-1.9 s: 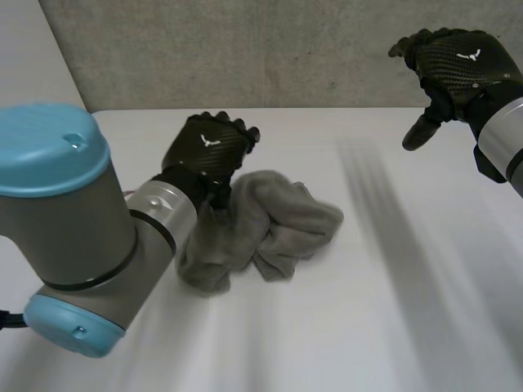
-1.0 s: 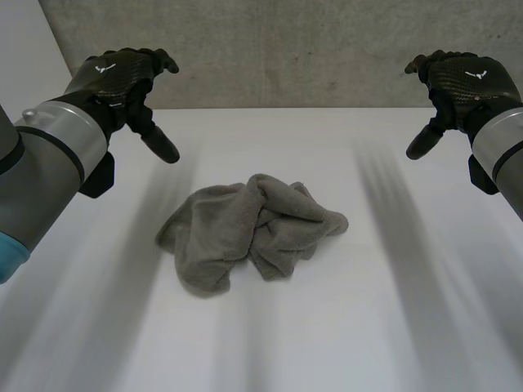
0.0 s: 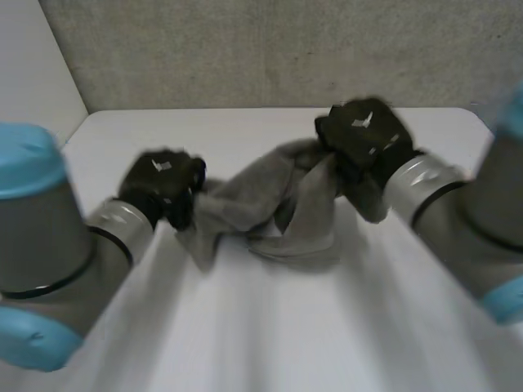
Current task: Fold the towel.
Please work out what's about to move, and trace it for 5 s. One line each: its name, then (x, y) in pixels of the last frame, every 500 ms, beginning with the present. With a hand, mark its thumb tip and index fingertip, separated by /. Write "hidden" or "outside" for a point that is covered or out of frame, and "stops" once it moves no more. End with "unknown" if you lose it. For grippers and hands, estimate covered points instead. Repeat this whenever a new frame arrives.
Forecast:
grey towel: (278, 204) (276, 226) (275, 248) (274, 261) (279, 258) (284, 253) (289, 246) (267, 187) (250, 171) (250, 195) (238, 183)
left robot hand: (186, 224)/(201, 181) (176, 239)/(193, 181) (166, 253)/(184, 181) (169, 326)/(205, 241) (189, 321)/(219, 259) (189, 299)/(213, 255) (161, 253)/(177, 217) (145, 177)/(153, 148) (141, 192)/(150, 161) (147, 217)/(159, 184) (144, 153)/(157, 118)
right robot hand: (341, 170)/(322, 141) (362, 212)/(330, 166) (384, 254)/(338, 192) (379, 338)/(314, 268) (387, 291)/(348, 247) (403, 255)/(380, 229) (429, 234)/(409, 217) (410, 160)/(385, 141) (394, 173)/(373, 158) (379, 251)/(354, 208) (332, 258)/(307, 195)

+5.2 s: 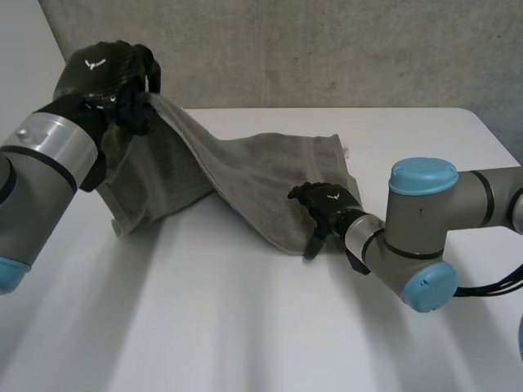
grey towel: (230, 176) (219, 167) (208, 167) (230, 194) (239, 192) (260, 157) (264, 190) (237, 80) (243, 121) (248, 161) (252, 184)
left robot hand: (142, 127)/(155, 90) (132, 100)/(144, 67) (123, 110)/(134, 79) (125, 162)/(135, 134) (118, 165)/(128, 136) (96, 115)/(108, 81) (112, 141)/(125, 112) (106, 94)/(113, 62) (109, 149)/(117, 117) (111, 203)/(122, 173) (105, 234)/(118, 205)
right robot hand: (308, 257)/(289, 196) (306, 265)/(288, 209) (328, 198)/(318, 176) (347, 226)/(335, 209) (363, 211)/(348, 187) (433, 82)/(415, 58) (405, 138)/(376, 110) (388, 83)/(367, 53) (389, 145)/(370, 117) (390, 206)/(374, 181) (395, 241)/(380, 216)

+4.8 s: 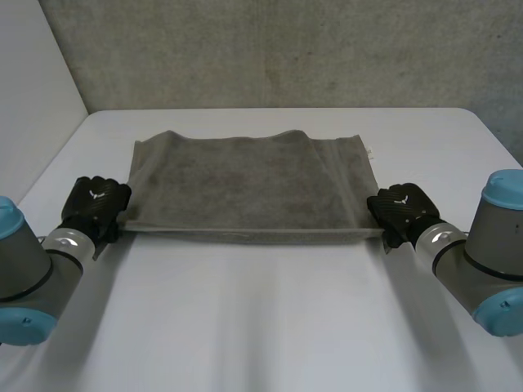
grey towel: (252, 185) (254, 189) (266, 220) (270, 229) (268, 218) (268, 218) (298, 220) (351, 227) (321, 231) (300, 233) (286, 234)
left robot hand: (113, 236)/(125, 206) (95, 237)/(109, 208) (86, 252)/(107, 218) (110, 217)/(132, 184) (142, 220)/(163, 164) (140, 227)/(153, 157) (148, 234)/(161, 162) (147, 229)/(160, 156) (153, 234)/(167, 160) (168, 218)/(178, 140) (188, 189)/(192, 105)
right robot hand: (391, 243)/(376, 219) (410, 244)/(391, 216) (451, 257)/(412, 224) (435, 214)/(396, 190) (400, 185)/(370, 145) (412, 242)/(384, 188) (472, 222)/(457, 198) (395, 149)/(369, 117) (392, 229)/(359, 183) (370, 254)/(335, 196) (335, 241)/(301, 174)

